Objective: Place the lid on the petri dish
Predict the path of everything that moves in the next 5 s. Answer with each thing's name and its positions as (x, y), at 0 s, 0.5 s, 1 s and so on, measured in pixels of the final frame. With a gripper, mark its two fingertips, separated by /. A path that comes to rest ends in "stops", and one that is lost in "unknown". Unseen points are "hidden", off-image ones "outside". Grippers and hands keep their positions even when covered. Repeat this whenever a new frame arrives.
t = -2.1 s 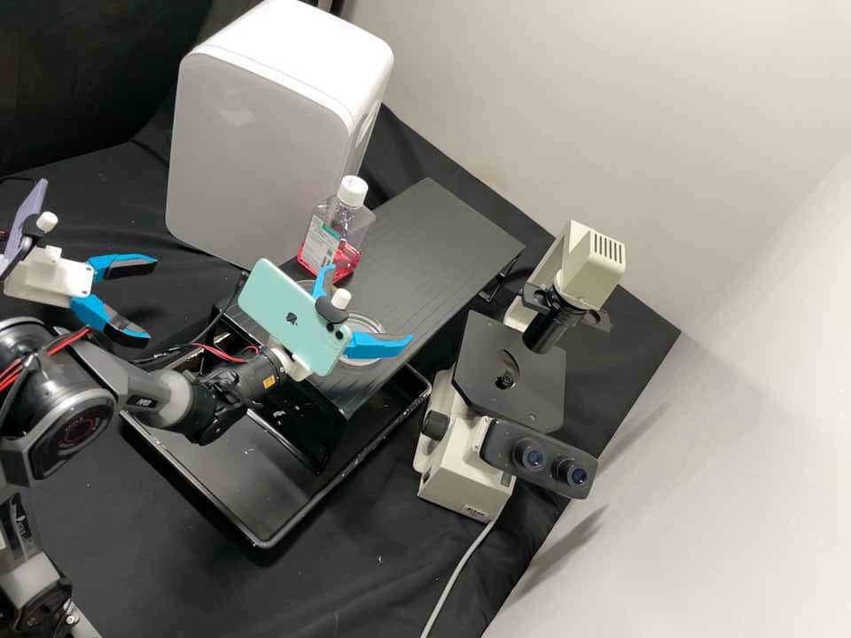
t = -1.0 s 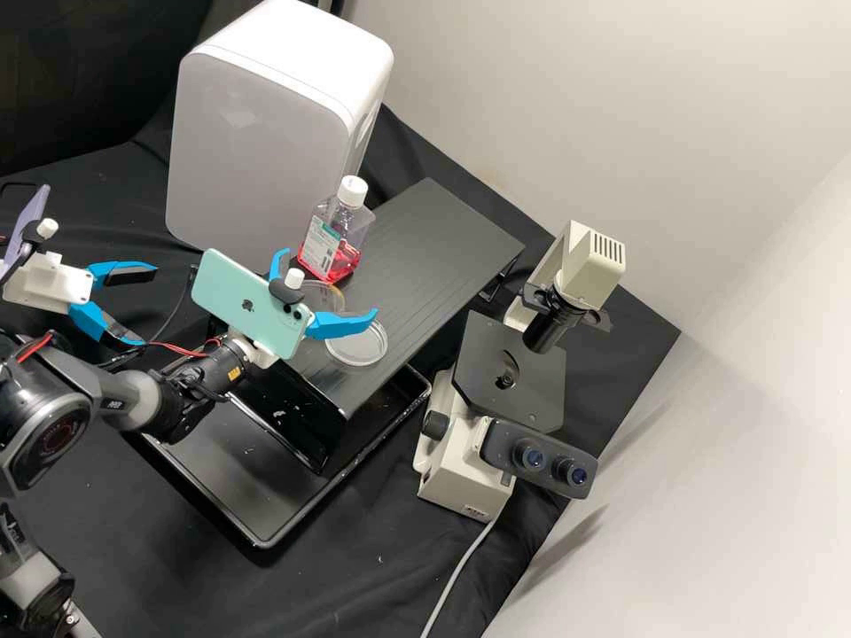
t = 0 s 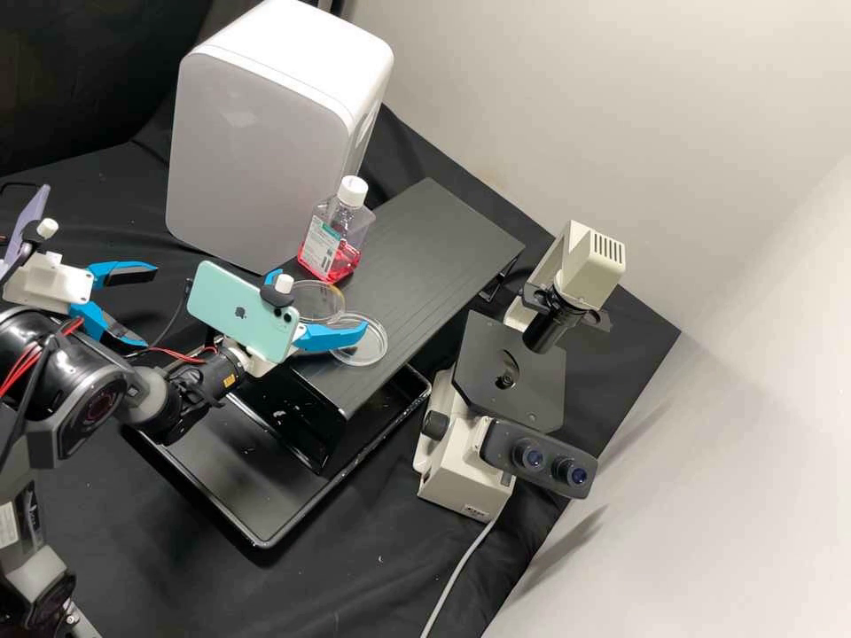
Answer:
clear petri dish lid: (315, 302) (316, 302) (320, 303) (328, 305) (330, 306) (334, 312) (347, 326) (353, 331) (358, 336) (359, 327) (359, 327)
robot's right gripper: (361, 329)/(287, 278) (355, 321)/(298, 282) (355, 321)/(298, 282) (355, 321)/(298, 282) (371, 343)/(318, 297) (378, 356)/(328, 304) (384, 366)/(338, 309) (384, 350)/(335, 291) (386, 362)/(339, 302) (383, 367)/(337, 308) (386, 383)/(327, 307)

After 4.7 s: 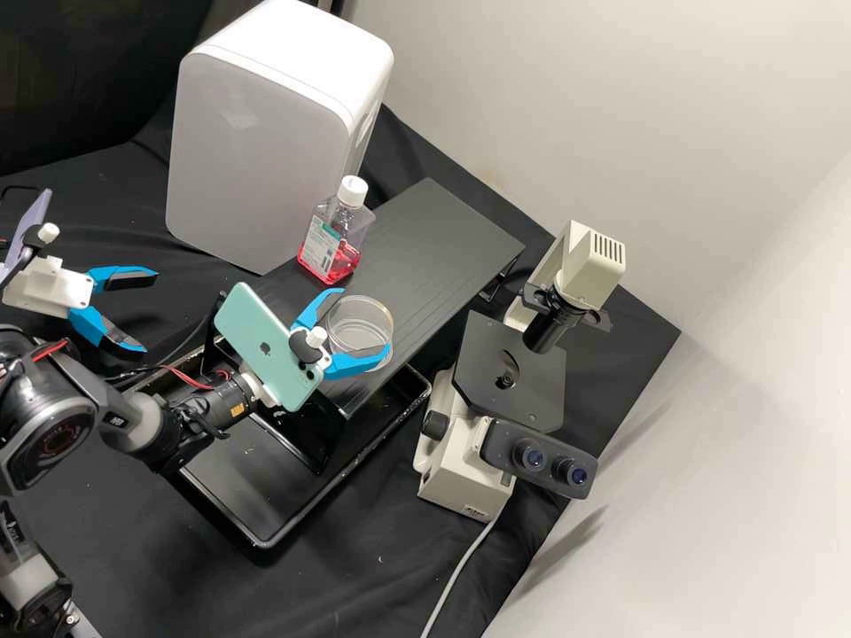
clear petri dish lid: (359, 324) (360, 329) (360, 334) (360, 337) (359, 339) (358, 340) (358, 340) (358, 340) (360, 341) (363, 343) (366, 345)
robot's right gripper: (383, 353)/(335, 294) (384, 356)/(336, 297) (383, 367)/(337, 308) (387, 379)/(326, 303) (388, 387)/(330, 310) (388, 388)/(330, 312) (384, 377)/(341, 319) (384, 377)/(341, 319) (384, 377)/(341, 319) (362, 368)/(314, 312) (366, 392)/(303, 316)

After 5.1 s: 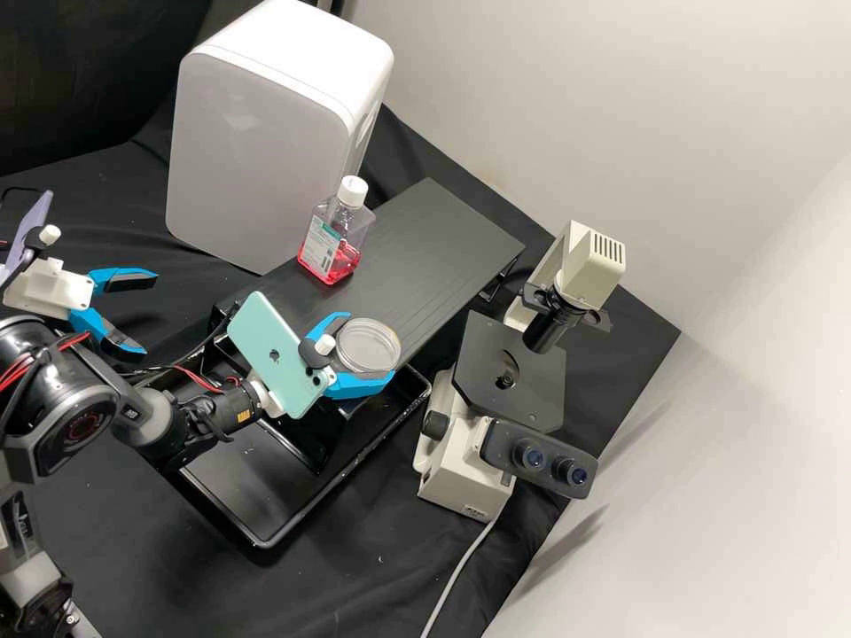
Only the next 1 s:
clear petri dish lid: (367, 346) (356, 342) (346, 339)
clear petri dish base: (367, 350) (356, 346) (346, 343)
robot's right gripper: (384, 377)/(341, 319) (384, 377)/(341, 319) (357, 372)/(309, 314)

